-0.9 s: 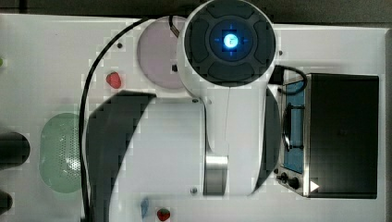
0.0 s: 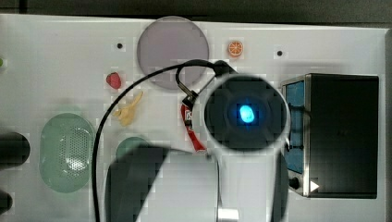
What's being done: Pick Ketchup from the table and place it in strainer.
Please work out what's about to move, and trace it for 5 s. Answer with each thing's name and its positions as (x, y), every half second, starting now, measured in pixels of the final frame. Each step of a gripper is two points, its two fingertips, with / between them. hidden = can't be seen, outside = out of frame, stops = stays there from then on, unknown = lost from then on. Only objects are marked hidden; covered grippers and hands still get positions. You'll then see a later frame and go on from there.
red ketchup bottle: (194, 124) (194, 124) (194, 124) (194, 124) (194, 124) hidden (168, 110) (130, 123) (80, 140) (52, 151) (62, 150)
gripper: (229, 137)/(198, 109) (215, 124)/(184, 118) (213, 118)/(186, 119) (210, 119)/(184, 121) (204, 127)/(186, 129) (205, 123)/(186, 125) (192, 115)/(169, 118) (134, 121)/(110, 123) (73, 143)/(50, 144) (58, 157)/(37, 155) (74, 152)/(45, 148)

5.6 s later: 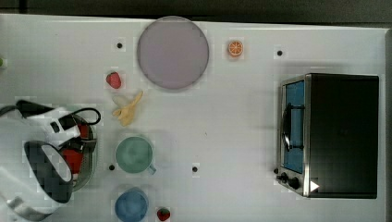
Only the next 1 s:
gripper: (88, 142)/(55, 133) (119, 122)/(84, 98) (203, 118)/(173, 82)

